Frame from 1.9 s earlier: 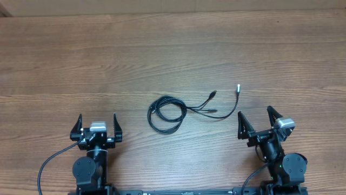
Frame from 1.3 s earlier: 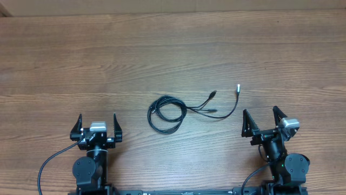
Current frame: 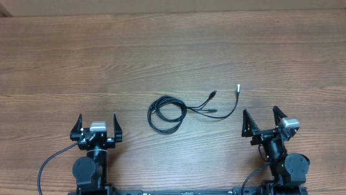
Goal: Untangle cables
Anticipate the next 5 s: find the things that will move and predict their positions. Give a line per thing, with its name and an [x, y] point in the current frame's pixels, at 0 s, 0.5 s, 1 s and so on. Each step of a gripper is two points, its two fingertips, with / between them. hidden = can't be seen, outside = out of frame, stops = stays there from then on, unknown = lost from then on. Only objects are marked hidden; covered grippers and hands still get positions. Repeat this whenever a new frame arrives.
robot's left gripper: [83, 116]/[113, 115] [83, 116]/[113, 115] [83, 116]/[113, 115] [83, 116]/[113, 115] [83, 116]/[113, 115] [83, 115]/[113, 114] [87, 109]/[119, 112] [88, 87]/[122, 96] [111, 55]/[141, 72] [135, 54]/[160, 69] [138, 55]/[163, 62]

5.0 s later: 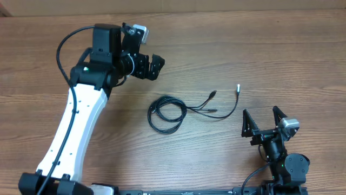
robot's left gripper: [138, 55]/[163, 62] [134, 56]/[160, 59] [134, 56]/[161, 60] [134, 58]/[160, 62] [139, 69]/[164, 71] [145, 93]/[167, 94] [143, 83]/[168, 84] [133, 75]/[157, 74] [146, 91]/[159, 91] [158, 117]/[166, 114] [158, 116]/[165, 113]
robot's right gripper: [246, 110]/[273, 107] [246, 110]/[273, 107] [246, 110]/[273, 107] [246, 110]/[273, 107] [246, 110]/[273, 107] [247, 110]/[274, 106] [237, 116]/[261, 108] [237, 108]/[259, 105] [228, 90]/[247, 96] [228, 92]/[245, 99] [229, 94]/[247, 102]

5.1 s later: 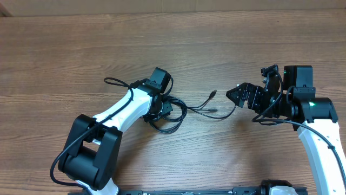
short black cable: [174, 112] [176, 106] [177, 99] [180, 94] [183, 92] [184, 85] [176, 79] [132, 77] [143, 77] [164, 81] [165, 84]
long black cable with silver plug: [182, 112] [183, 106] [184, 100] [186, 96] [188, 95] [189, 88] [181, 81] [143, 75] [150, 73] [170, 75] [171, 75]
black USB cable: [177, 110] [178, 104] [179, 98] [181, 94] [185, 92] [185, 85] [177, 79] [134, 78] [158, 82] [202, 96] [205, 100]
robot's left gripper: [158, 116]/[164, 113] [155, 116]/[162, 113] [161, 110]/[161, 110] [171, 77]/[171, 77] [175, 78]/[175, 78] [180, 78]/[180, 78] [159, 58]/[159, 58] [140, 50]/[140, 50] [163, 41]/[163, 41] [176, 53]/[205, 63] [157, 53]/[183, 59]
robot's right gripper: [229, 94]/[247, 102] [228, 95]/[247, 103] [228, 93]/[248, 100] [220, 84]/[237, 87] [200, 83]/[217, 81] [196, 84]/[207, 84] [203, 79]/[211, 81] [208, 85]/[223, 89] [212, 71]/[227, 76] [254, 67]/[270, 78] [258, 69]/[276, 82]

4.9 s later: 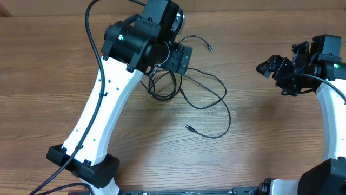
short black cable: [165, 83] [165, 85] [165, 85] [181, 66] [183, 52] [155, 47] [104, 56] [44, 79] [34, 88] [37, 89] [38, 88]
long black cable with silver plug: [171, 75] [171, 76] [171, 76] [182, 69] [186, 70] [180, 77] stops
black USB cable: [205, 100] [205, 100] [205, 100] [205, 98] [201, 97] [195, 99] stops
robot's left gripper: [158, 53]/[186, 61] [158, 65]/[174, 69] [168, 80]/[171, 81] [180, 55]/[180, 55] [180, 27]/[180, 27] [156, 4]/[156, 4] [61, 16]/[61, 16] outside outside/[11, 73] outside/[8, 68] outside/[22, 20]
robot's right gripper: [258, 69]/[276, 82] [258, 70]/[276, 83] [257, 70]/[276, 83] [257, 74]/[275, 87] [249, 61]/[267, 69] [241, 63]/[260, 70] [242, 65]/[262, 73] [243, 68]/[263, 76] [244, 71]/[264, 79] [244, 70]/[265, 79] [246, 70]/[268, 78]

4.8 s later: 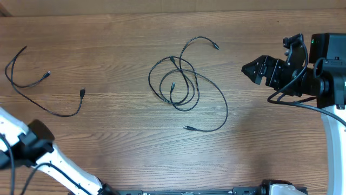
long black cable with silver plug: [180, 77] [180, 77] [180, 77] [180, 77] [180, 77] [180, 77] [180, 77] [180, 76] [179, 70] [178, 63] [177, 57]
black USB cable: [195, 99] [195, 99] [195, 99] [195, 99] [195, 99] [195, 99] [195, 99] [194, 98] [193, 96] [191, 94] [191, 93]
robot's left gripper: outside [73, 20]/[101, 13] [147, 39]/[172, 40] [181, 53]/[197, 48] [188, 64]/[202, 58] [187, 71]/[198, 66] [189, 72]/[197, 68] [197, 74]/[197, 74] [197, 57]/[197, 57] [186, 32]/[186, 32] [188, 19]/[188, 19]
robot's right gripper: [244, 70]/[266, 78] [248, 70]/[271, 78] [253, 71]/[278, 80] [253, 77]/[278, 86] [252, 79]/[277, 88] [253, 79]/[278, 88] [253, 79]/[278, 88] [253, 78]/[279, 87] [253, 78]/[279, 87] [251, 77]/[276, 86] [248, 76]/[272, 86]

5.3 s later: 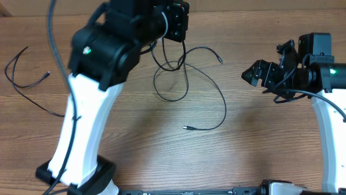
long black cable with silver plug: [177, 53] [165, 48] [138, 48] [66, 61] [8, 90] [14, 95] [22, 96] [31, 98] [36, 99] stops
robot's left gripper: [186, 7]/[186, 7] outside outside outside outside outside outside [1, 65]/[15, 47] [2, 65]/[17, 46] outside/[21, 18] [98, 33]/[124, 31]
robot's right gripper: [244, 76]/[266, 86] [220, 72]/[241, 78] [205, 73]/[225, 78] [204, 75]/[224, 80] [204, 76]/[224, 82] [205, 78]/[225, 84] [205, 79]/[225, 85] [205, 79]/[225, 85] [205, 78]/[225, 84] [207, 77]/[227, 83] [212, 75]/[234, 83]

